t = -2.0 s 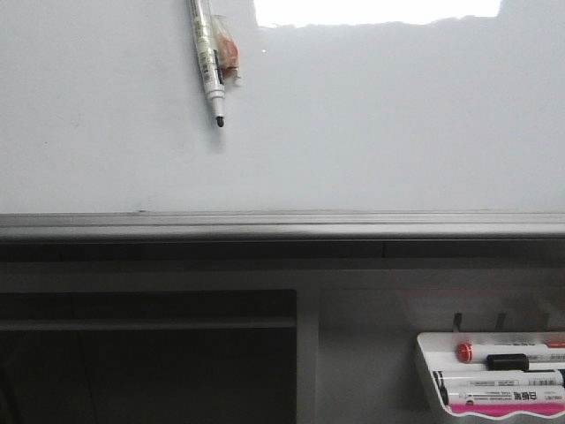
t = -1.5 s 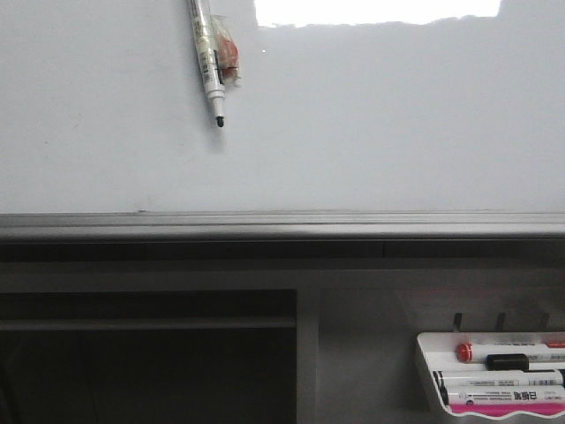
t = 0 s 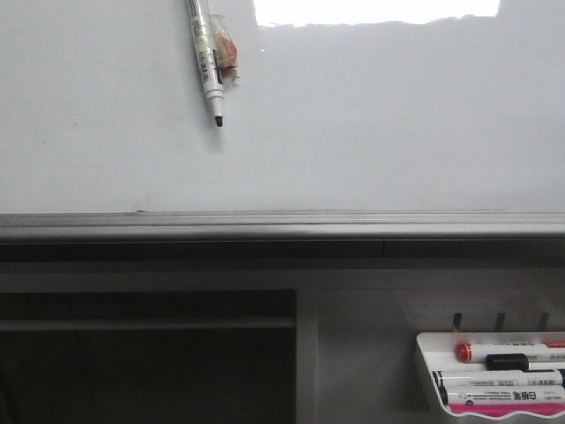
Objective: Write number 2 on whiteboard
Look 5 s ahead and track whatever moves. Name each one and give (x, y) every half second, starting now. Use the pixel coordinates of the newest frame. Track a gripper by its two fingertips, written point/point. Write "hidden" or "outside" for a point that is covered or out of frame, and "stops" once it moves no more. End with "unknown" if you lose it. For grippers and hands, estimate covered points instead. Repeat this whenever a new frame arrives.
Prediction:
white marker with taped red magnet: (208, 51) (208, 51) (208, 51) (208, 51) (211, 51) (219, 54) (300, 96) (368, 106) (411, 51) (429, 42) (418, 41)
left gripper: outside outside outside (238, 44)/(245, 0) (227, 64)/(245, 18) (227, 67)/(261, 21) (284, 137)/(213, 149) (342, 162)/(206, 207) (399, 99)/(278, 128) (419, 87)/(322, 122) (411, 31)/(296, 0)
right gripper: outside outside outside outside outside outside outside outside (490, 53)/(508, 0) (484, 32)/(472, 0) (477, 25)/(463, 0)

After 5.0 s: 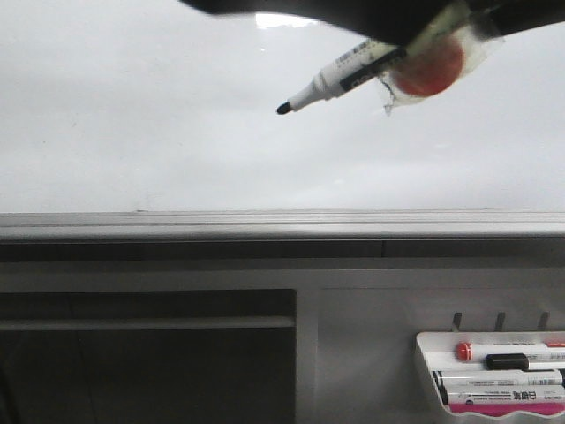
white marker with taped red magnet: (418, 41) hidden (375, 31) (373, 37) (433, 2) (417, 98) (429, 79) (441, 59) (353, 32) (360, 31) (358, 28)
left gripper: (411, 31)/(296, 0) outside outside outside outside outside outside outside outside (341, 102)/(238, 102) (331, 106)/(216, 137)
right gripper: (477, 25)/(463, 0) outside (406, 25)/(388, 9) (402, 33)/(383, 18) outside (446, 95)/(427, 81) (469, 78)/(450, 59) (493, 60)/(473, 37) (417, 22)/(397, 0) (428, 19)/(413, 0) (426, 14)/(411, 0)

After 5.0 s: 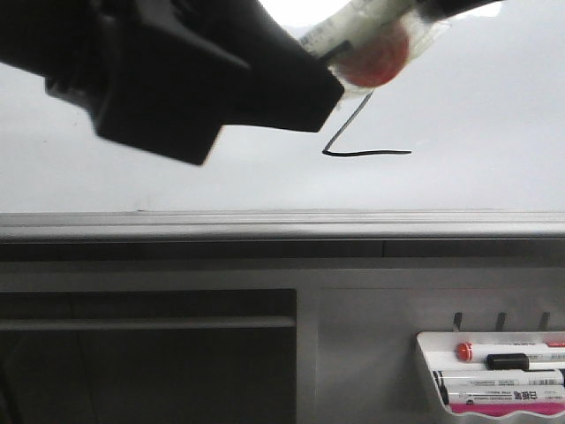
white marker with taped red magnet: (358, 28) (302, 36) (236, 52) (224, 62) (226, 67) stops
left gripper: (331, 106)/(216, 137) (294, 101)/(235, 103) (242, 99)/(258, 60) (255, 105)/(279, 61) (272, 110)/(290, 69) outside outside outside outside outside outside

